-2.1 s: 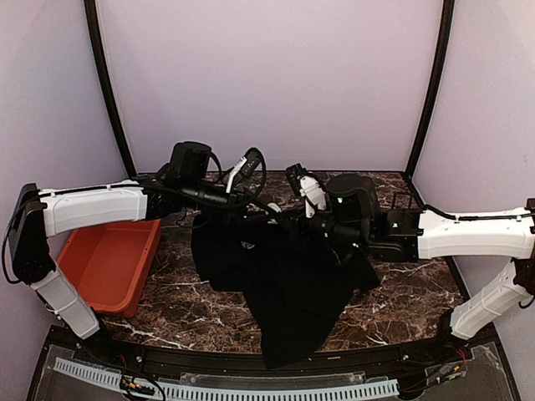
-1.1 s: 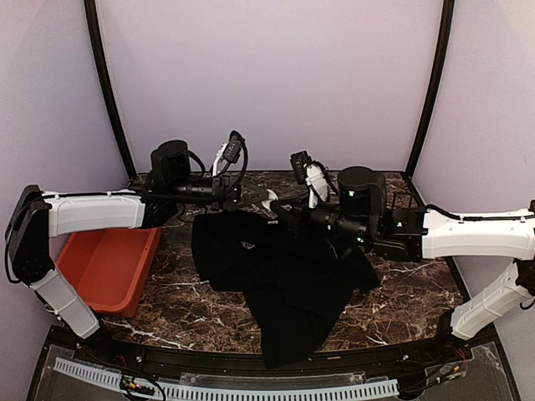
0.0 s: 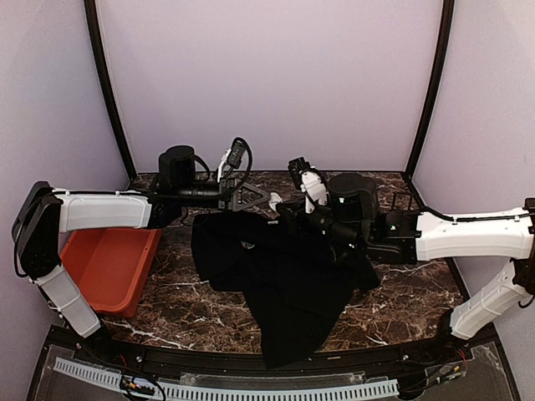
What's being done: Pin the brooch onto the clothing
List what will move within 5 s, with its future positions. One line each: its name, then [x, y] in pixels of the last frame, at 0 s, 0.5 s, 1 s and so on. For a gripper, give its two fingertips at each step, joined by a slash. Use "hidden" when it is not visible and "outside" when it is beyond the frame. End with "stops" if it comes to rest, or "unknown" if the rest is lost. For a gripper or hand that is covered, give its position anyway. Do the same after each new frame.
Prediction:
round white brooch: [274, 201] [275, 201] [275, 201] [275, 202] [274, 204] [274, 206] [274, 206] [274, 207] [274, 208] [273, 215] [273, 222]
robot's left gripper: [268, 198]/[269, 197] [270, 199]/[270, 199] [271, 201]/[272, 200] [271, 204]/[272, 204] [271, 207]/[272, 207] [271, 204]/[272, 205] [271, 205]/[272, 205] [273, 208]/[274, 209] [273, 211]/[274, 212] [273, 221]/[273, 222] [272, 226]/[273, 227]
robot's right gripper: [278, 206]/[278, 206] [278, 205]/[278, 205] [278, 206]/[278, 206] [278, 208]/[278, 208] [278, 211]/[278, 211] [275, 209]/[275, 209] [276, 209]/[276, 209] [277, 212]/[277, 212] [276, 213]/[276, 213] [275, 220]/[275, 220] [274, 226]/[274, 226]

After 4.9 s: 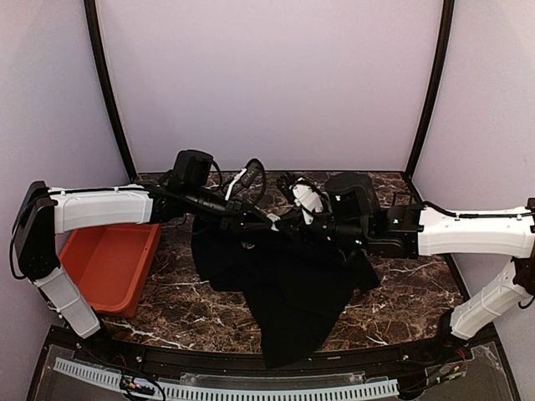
round white brooch: [273, 221] [273, 227] [271, 223] [267, 217] [274, 219] [284, 224] stops
robot's left gripper: [272, 225]/[273, 226] [273, 232]/[274, 233] [276, 229]/[275, 230] [278, 221]/[272, 223] [287, 232]/[274, 234] [277, 209]/[272, 217] [279, 222]/[276, 229] [279, 226]/[278, 227] stops
robot's right gripper: [274, 225]/[274, 225] [273, 230]/[273, 230] [272, 226]/[272, 226] [268, 210]/[268, 210] [277, 217]/[277, 217] [289, 223]/[289, 223] [286, 224]/[286, 224] [285, 225]/[285, 225] [284, 233]/[289, 222] [288, 230]/[290, 223] [288, 238]/[290, 233]

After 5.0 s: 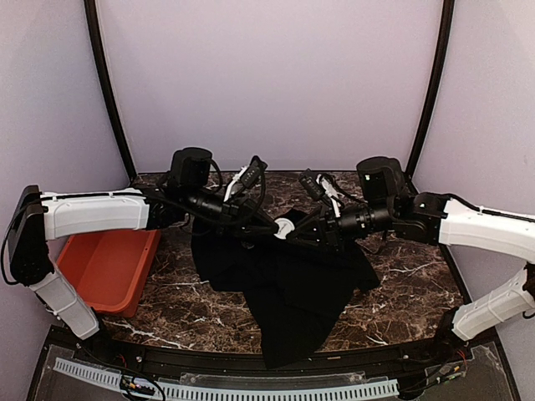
round white brooch: [283, 228] [282, 232] [284, 227] [287, 221] [290, 215] [290, 215] [289, 216] [290, 215] [290, 211] stops
robot's left gripper: [278, 229]/[278, 229] [276, 233]/[276, 233] [280, 225]/[277, 230] [285, 226]/[285, 230] [285, 218]/[284, 219] [286, 216]/[285, 216] stops
robot's right gripper: [288, 238]/[290, 233] [288, 238]/[288, 238] [294, 233]/[294, 233] [300, 219]/[300, 219] [296, 222]/[296, 222] [296, 220]/[296, 220] [294, 223]/[294, 223] [295, 221]/[295, 221] [295, 216]/[295, 216] stops

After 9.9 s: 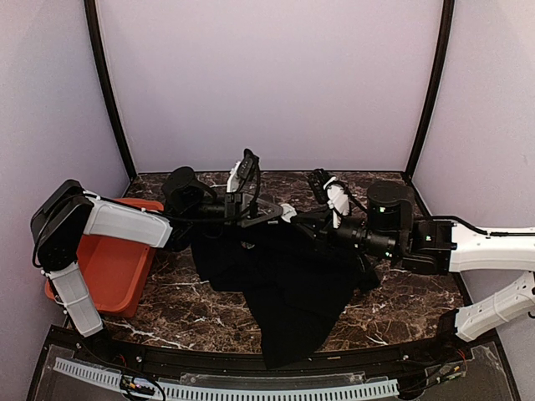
round white brooch: [288, 212] [287, 213] [287, 214] [285, 215] [283, 218] [283, 224] [283, 224] [281, 213] stops
robot's left gripper: [283, 211]/[282, 211] [284, 213]/[282, 213] [285, 216]/[283, 216] [284, 218]/[283, 218] [282, 221]/[282, 221] [282, 226]/[282, 227] [281, 228]/[282, 229] [280, 219]/[280, 219] [280, 213]/[280, 213] [276, 217]/[278, 219] [278, 222]/[279, 224]
robot's right gripper: [293, 219]/[293, 219] [292, 219]/[292, 219] [291, 221]/[291, 221] [289, 223]/[289, 223] [287, 226]/[287, 226] [287, 231]/[287, 231] [286, 233]/[286, 233] [282, 225]/[282, 225] [281, 219]/[281, 219] [278, 225]/[278, 225] [280, 226]/[280, 226]

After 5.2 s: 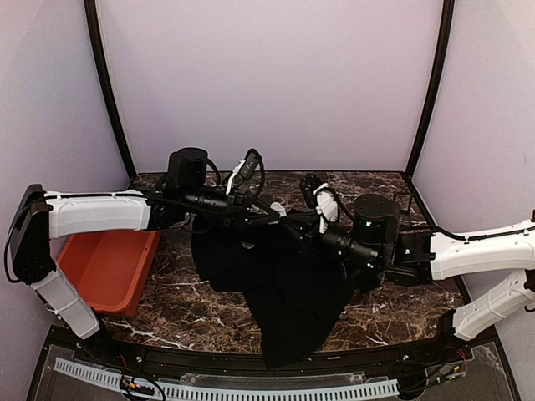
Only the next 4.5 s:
round white brooch: [278, 211] [281, 208] [284, 205] [293, 206] [313, 216] [318, 230] [333, 224] [340, 239] stops
robot's left gripper: [278, 215]/[279, 218] [282, 212]/[279, 216] [276, 209]/[276, 215] [273, 200]/[274, 204] [250, 202]/[267, 217] [246, 194]/[263, 218] [273, 209]/[281, 229] [299, 226]/[301, 244] [295, 241]/[296, 256] [296, 242]/[297, 257]
robot's right gripper: [280, 221]/[280, 221] [278, 215]/[278, 215] [288, 213]/[288, 213] [294, 214]/[294, 214] [314, 223]/[314, 223] [317, 237]/[317, 237] [335, 227]/[335, 227] [342, 241]/[342, 241] stops

